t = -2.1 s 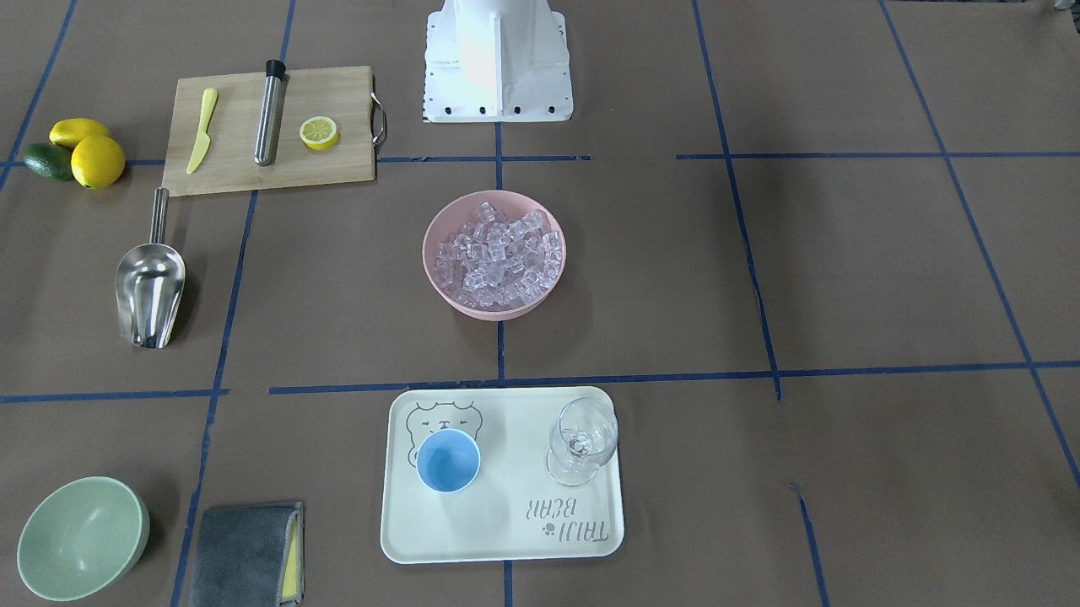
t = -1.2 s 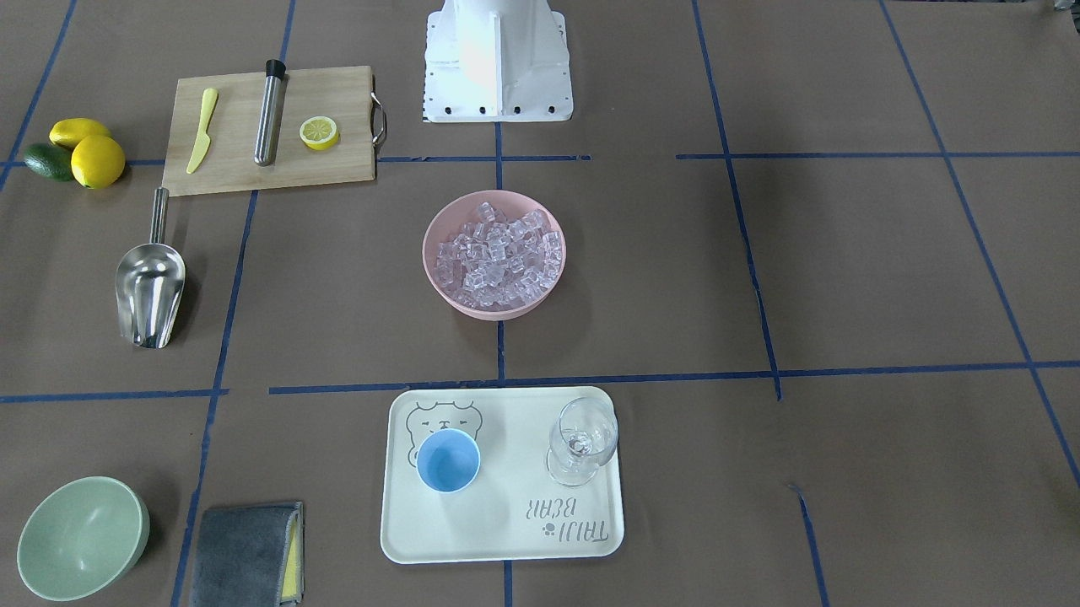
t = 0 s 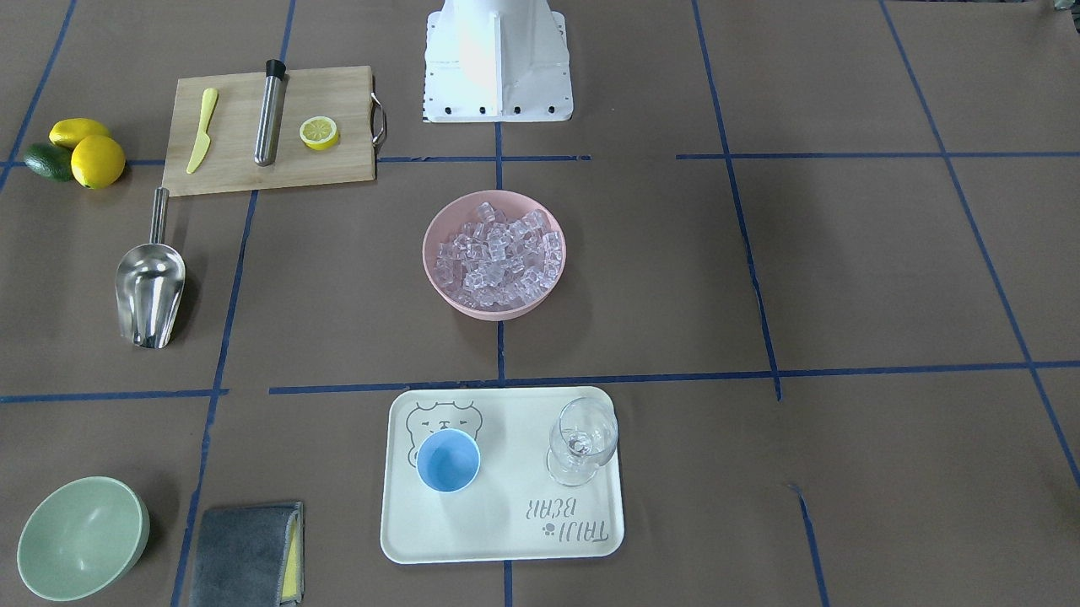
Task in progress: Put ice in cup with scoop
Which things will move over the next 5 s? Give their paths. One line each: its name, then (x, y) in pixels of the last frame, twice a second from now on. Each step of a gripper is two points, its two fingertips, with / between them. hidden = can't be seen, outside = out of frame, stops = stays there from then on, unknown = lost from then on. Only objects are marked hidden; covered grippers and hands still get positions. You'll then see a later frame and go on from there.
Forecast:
robot's left gripper: outside outside/(1065, 270) (899, 317)/(848, 264) (705, 290)/(683, 233) (592, 283)/(580, 232) (568, 281)/(558, 231) stops
robot's right gripper: outside outside outside outside outside (47, 230)/outside (137, 209)/(69, 217) (172, 211)/(112, 216) (187, 212)/(134, 217) (190, 210)/(142, 214) (186, 211)/(148, 214)

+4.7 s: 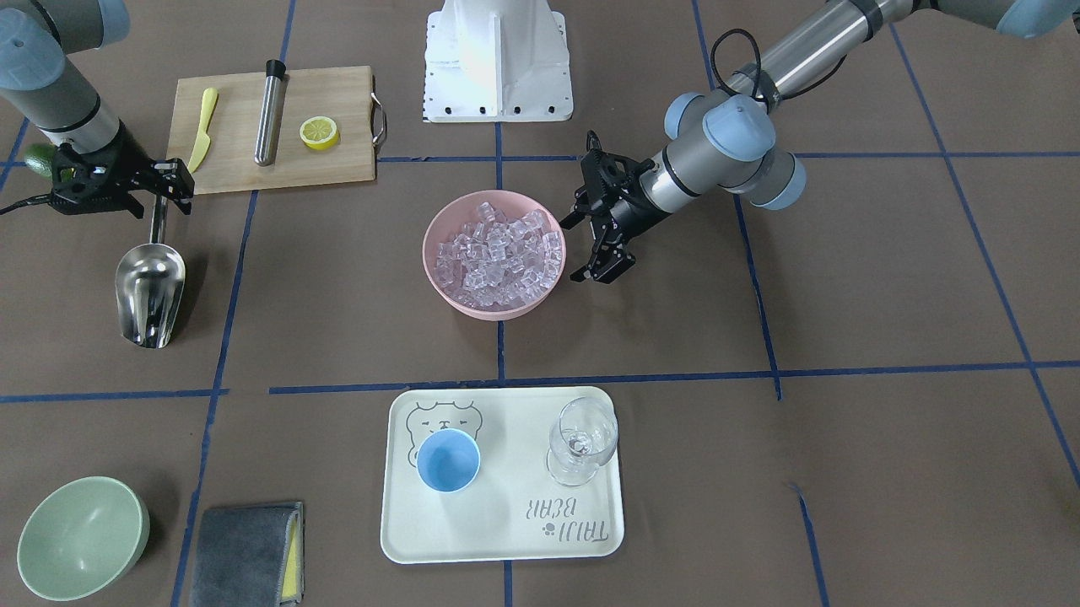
metal scoop: (150, 285) (153, 285) (158, 284) (191, 266) (224, 248) (272, 234) (332, 213) (372, 194) (403, 184) (411, 191) (420, 198)
robot's right gripper: (189, 210)/(143, 214) (182, 212)/(154, 214) (177, 212)/(163, 214) (185, 206)/(170, 208) (203, 192)/(189, 199) (204, 194)/(192, 204) (251, 159)/(239, 170) (298, 123)/(286, 134) (327, 113)/(317, 123) (344, 119)/(335, 129) (351, 127)/(343, 137)

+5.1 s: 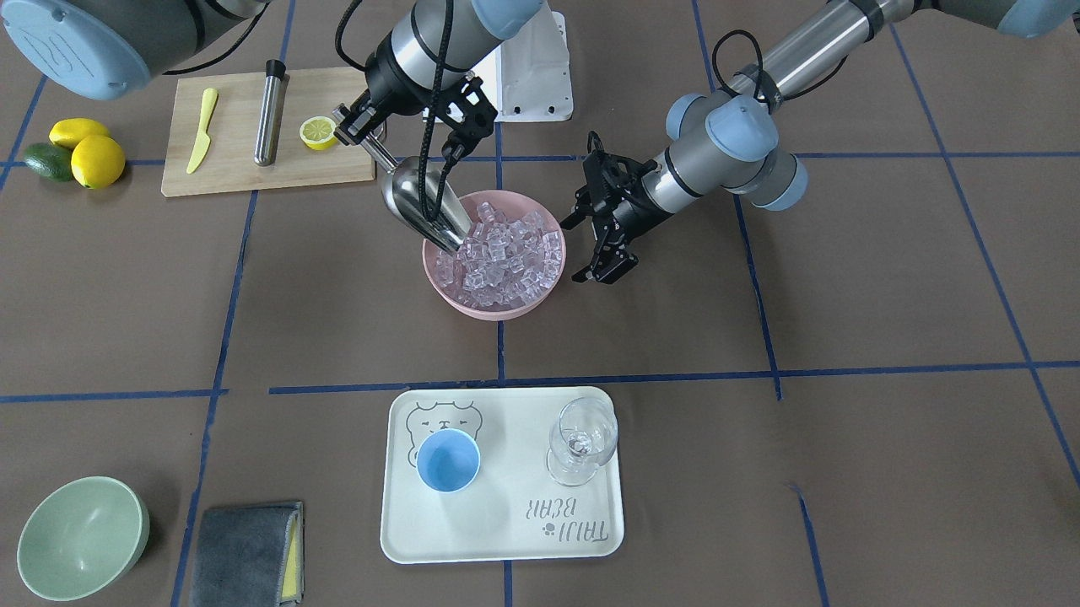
metal scoop: (422, 199) (432, 197) (443, 202) (457, 212) (467, 221) (472, 229) (474, 230) (476, 230) (477, 225) (477, 219) (466, 243)
robot's right gripper: (351, 128)/(342, 138) (361, 129)/(353, 140) (371, 131)/(364, 141) (387, 150)/(380, 160) (403, 176)/(396, 186) (393, 178)/(386, 188) (391, 187)/(384, 197) (401, 198)/(394, 207) (409, 189)/(402, 199) (413, 172)/(404, 182) (390, 183)/(379, 193)

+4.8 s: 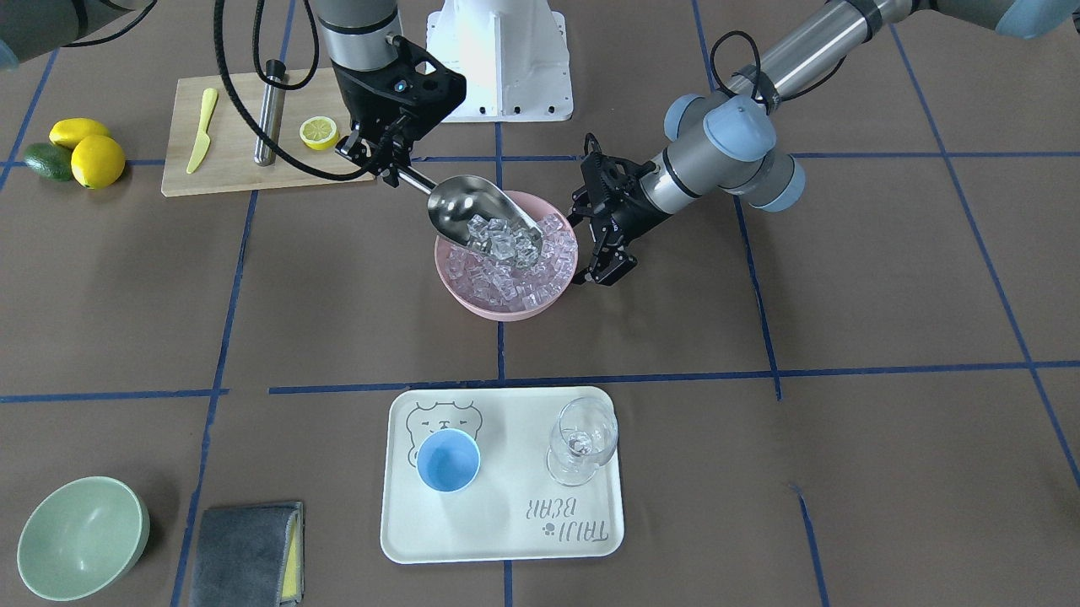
metal scoop: (478, 216) (446, 290) (414, 364) (394, 397) (389, 391) (388, 384) (387, 377) (386, 373) (372, 374) (321, 377) (248, 369)
small portion of ice cubes: (501, 239) (464, 314) (428, 388) (406, 421) (408, 425) (422, 440) (437, 455) (445, 464) stops
robot's right gripper: (406, 174)/(395, 183) (366, 214)/(352, 223) (351, 287)/(335, 295) (339, 308)/(323, 317) (324, 296)/(308, 306) (317, 288)/(302, 299) (308, 285)/(293, 297) (305, 286)/(291, 297) (306, 285)/(291, 297) (291, 281)/(274, 291) (216, 255)/(195, 262)

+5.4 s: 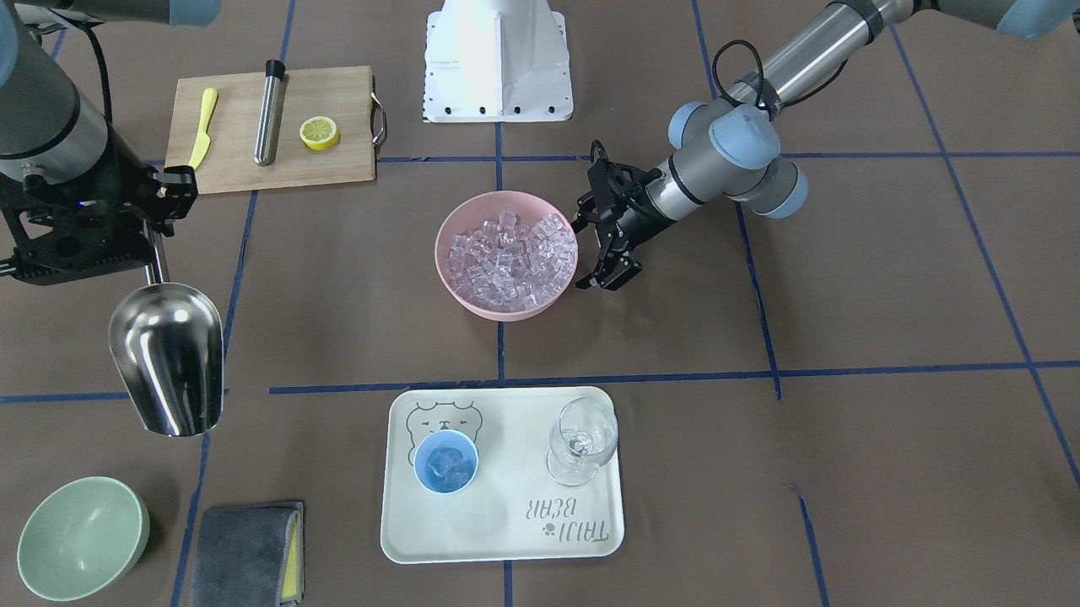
metal scoop: (165, 347) (121, 304) (140, 299) (166, 298) (172, 294) (178, 290) stops
robot's left gripper: (576, 293)/(562, 244) (576, 293)/(562, 243) (574, 292)/(561, 243) (575, 292)/(561, 243) (575, 293)/(561, 243) (575, 293)/(561, 243) (575, 293)/(561, 243) (576, 293)/(562, 243) (579, 295)/(564, 245) (653, 342)/(624, 294) (858, 404)/(802, 353)
robot's right gripper: (171, 230)/(150, 234) (140, 195)/(120, 196) (182, 216)/(166, 216) (199, 223)/(185, 223) (205, 216)/(192, 216) (218, 215)/(196, 214) (230, 226)/(170, 227) (112, 254)/(39, 263) outside outside outside

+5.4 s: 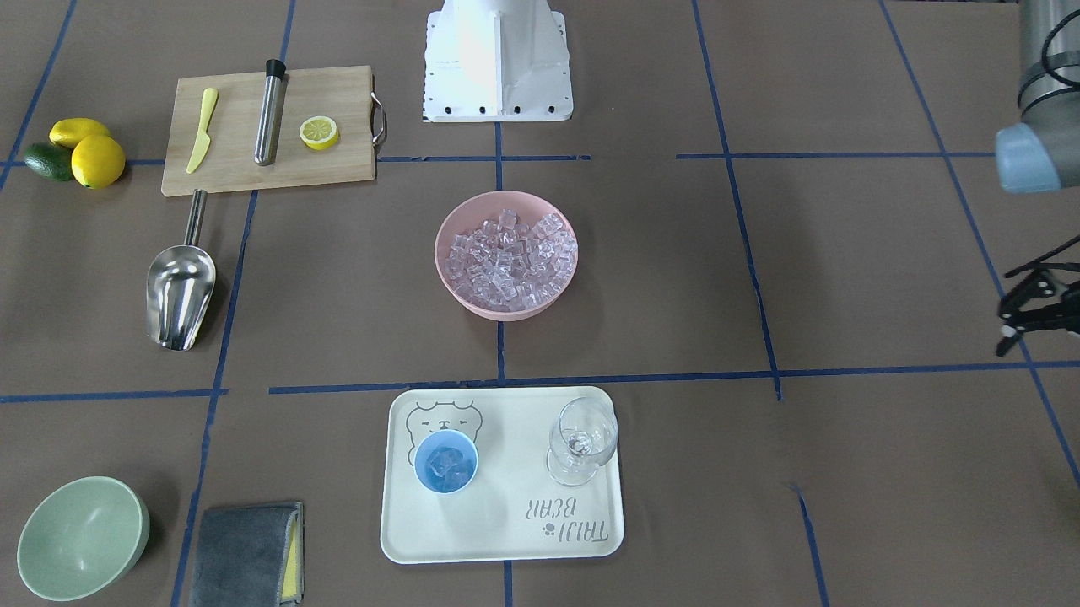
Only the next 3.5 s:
robot's left gripper: outside/(1004, 357) outside outside outside stops

